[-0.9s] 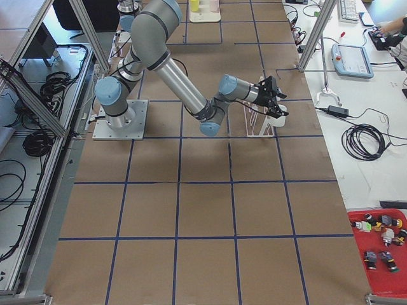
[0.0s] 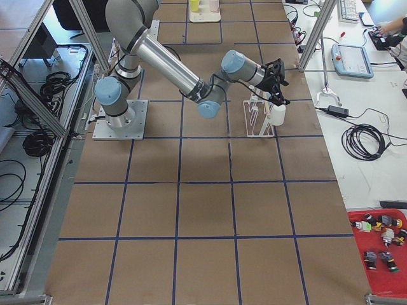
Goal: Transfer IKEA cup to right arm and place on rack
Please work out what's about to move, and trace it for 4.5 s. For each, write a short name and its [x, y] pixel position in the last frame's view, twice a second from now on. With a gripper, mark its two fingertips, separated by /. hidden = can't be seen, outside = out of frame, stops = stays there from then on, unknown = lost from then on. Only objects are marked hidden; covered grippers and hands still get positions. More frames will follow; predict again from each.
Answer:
robot's right gripper: [288, 86]/[289, 103] [276, 70]/[276, 88] [259, 56]/[259, 72] [234, 40]/[232, 54] [223, 28]/[222, 42] [222, 28]/[221, 42] [221, 29]/[220, 43] [217, 31]/[216, 45] [215, 33]/[214, 46] [215, 34]/[214, 47]

